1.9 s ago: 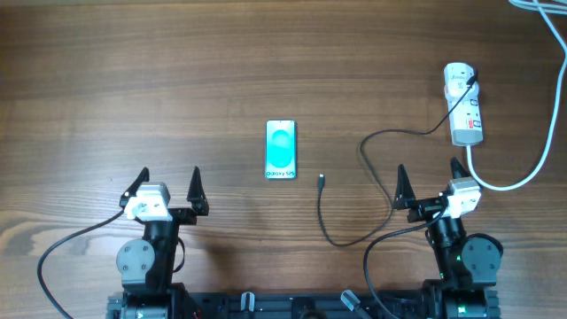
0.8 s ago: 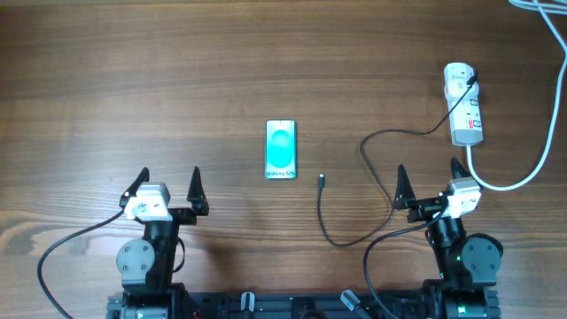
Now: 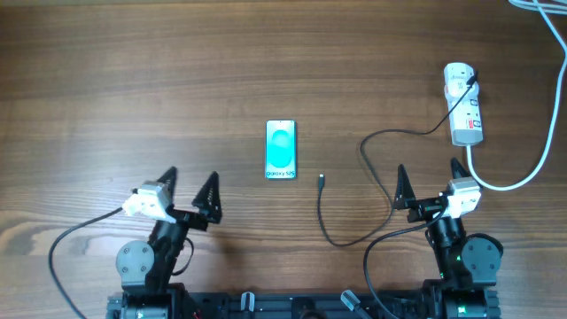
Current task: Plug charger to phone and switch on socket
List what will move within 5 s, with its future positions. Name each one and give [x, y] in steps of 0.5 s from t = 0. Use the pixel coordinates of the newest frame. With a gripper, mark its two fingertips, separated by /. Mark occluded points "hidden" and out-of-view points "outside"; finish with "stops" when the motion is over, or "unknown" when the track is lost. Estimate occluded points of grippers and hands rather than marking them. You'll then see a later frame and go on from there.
blue-screen smartphone: [281, 150] [281, 150] [281, 150] [281, 150] [281, 150] [281, 150] [280, 150] [280, 150] [279, 150] [282, 149] [289, 121]
robot's left gripper: [177, 169]/[215, 174] [179, 155]/[203, 171] [193, 134]/[225, 124] [233, 143]/[280, 135] [263, 132]/[308, 132] [260, 143]/[302, 143] [261, 149]/[302, 149] [261, 157]/[300, 156] [265, 156]/[294, 155] [264, 154]/[292, 154] [295, 138]/[320, 123]

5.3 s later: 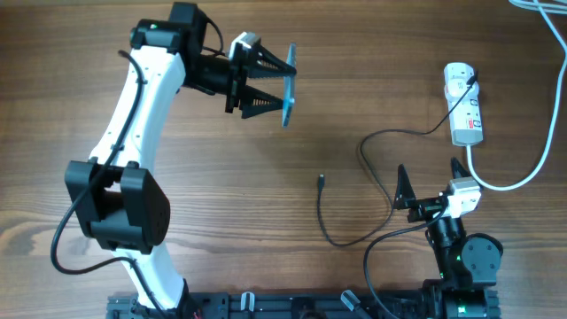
blue-screen smartphone: [289, 85] [287, 82] [280, 77] [269, 72] [265, 81] [267, 110] [264, 126] [260, 139] [273, 118] [283, 95] [284, 86]
robot's left gripper: [287, 102]/[294, 74] [285, 96]/[287, 61] [285, 96]/[287, 61] [264, 85]/[263, 51] [265, 86]/[264, 52] [255, 122]/[279, 106] [253, 128]/[281, 123] [249, 143]/[276, 139] [275, 127]/[302, 116] [278, 100]/[289, 74] [277, 95]/[288, 66]
robot's right gripper: [402, 166]/[451, 159] [402, 166]/[451, 159] [402, 166]/[451, 159] [402, 166]/[451, 159] [402, 166]/[451, 159] [402, 166]/[451, 159] [402, 166]/[451, 159] [402, 166]/[451, 159] [382, 187]/[406, 162] [367, 161]/[388, 154] [256, 115]/[310, 113]

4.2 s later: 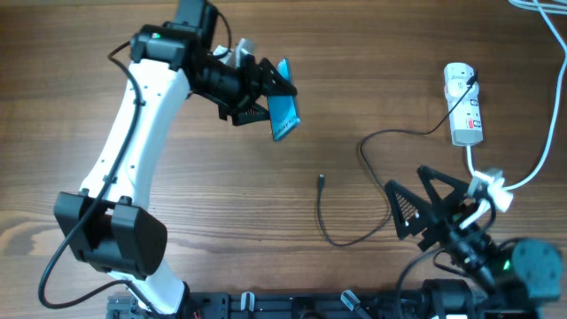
blue-screen smartphone: [283, 100] [283, 92] [284, 83] [284, 78] [284, 78] [283, 84] [292, 83] [288, 79] [248, 90] [185, 114] [183, 114]
robot's left gripper: [274, 114]/[294, 95] [277, 94]/[288, 68] [279, 95]/[289, 65] [281, 95]/[290, 64] [281, 95]/[291, 64] [280, 101]/[294, 54] [284, 89]/[290, 68] [288, 78]/[288, 77] [245, 83]/[246, 83] [180, 113]/[180, 113] [179, 110]/[179, 110]
robot's right gripper: [388, 183]/[419, 168] [336, 163]/[373, 159] [268, 96]/[311, 97] [278, 85]/[306, 88] [288, 83]/[293, 84] [290, 84]/[291, 85] [301, 89]/[301, 91] [301, 84]/[301, 88] [340, 128]/[393, 146] [290, 182]/[333, 184] [309, 184]/[333, 185]

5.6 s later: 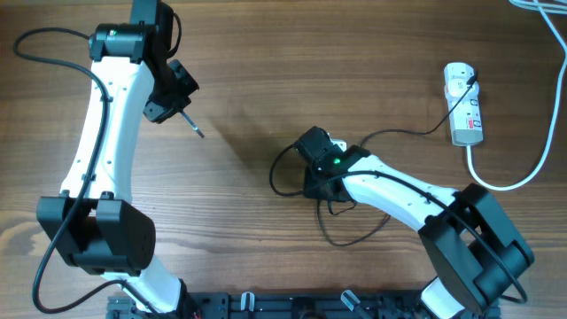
blue-screen smartphone: [183, 113] [183, 112] [183, 111] [183, 110] [183, 110] [197, 104] [233, 90] [279, 89] [306, 91] stops
black charger cable: [379, 181] [379, 181] [379, 181] [379, 181] [379, 181] [378, 180] [374, 178] [370, 176] [369, 171] stops
robot's left gripper: [179, 110]/[179, 109] [179, 109]/[179, 109] [179, 106]/[179, 106] [179, 106]/[179, 106] [179, 106]/[179, 106] [179, 106]/[179, 106] [182, 106]/[183, 105] [286, 99]/[286, 99] [300, 91]/[300, 91] [306, 93]/[306, 93] [305, 95]/[306, 95]
robot's right gripper: [313, 187]/[330, 189] [317, 188]/[330, 189] [319, 188]/[329, 189] [318, 189]/[329, 190] [316, 193]/[327, 194] [320, 193]/[325, 194] [321, 193]/[322, 193] [301, 192]/[301, 192] [302, 167]/[302, 167] [303, 164]/[304, 164] [304, 158]/[304, 158]

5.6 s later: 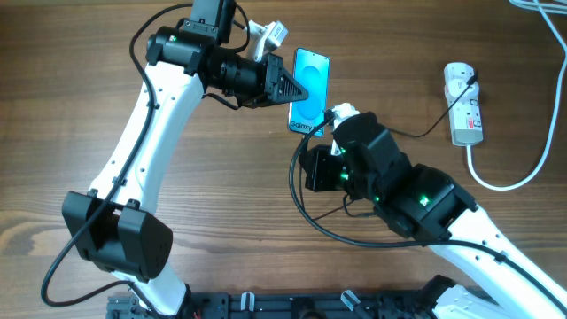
blue-screen smartphone: [308, 92] [309, 91] [306, 91] [306, 93] [285, 106] [283, 117] [281, 126] [279, 134] stops
robot's left gripper: [305, 96]/[306, 95] [305, 95]/[306, 95] [302, 96]/[303, 96] [302, 97]/[302, 97] [283, 108]/[283, 108] [280, 126]/[281, 125] [274, 136]/[282, 134] [235, 138]/[260, 133] [190, 96]/[235, 80] stops
robot's right gripper: [302, 156]/[303, 156] [301, 155]/[302, 155] [301, 152]/[302, 152] [298, 140]/[306, 140] [318, 177]/[365, 177] [310, 183]/[356, 184] [306, 178]/[352, 179] [341, 176]/[387, 187] [475, 103]/[510, 133] [488, 94]/[524, 119] [481, 101]/[516, 124]

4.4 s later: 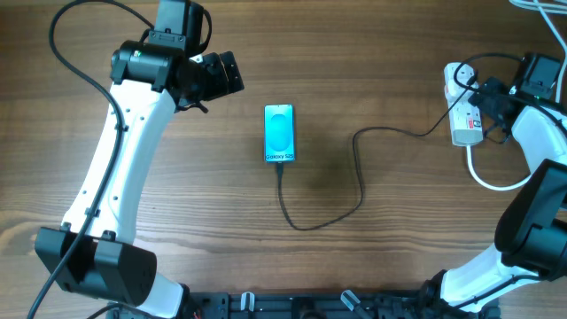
robot's right gripper: [486, 96]/[522, 121] [481, 100]/[516, 123] [477, 99]/[512, 121] [476, 100]/[511, 121] [474, 100]/[509, 122] [486, 89]/[523, 118] [442, 154]/[490, 169] [411, 184]/[459, 188] [416, 190]/[457, 208] [414, 183]/[468, 173] [410, 162]/[464, 152]

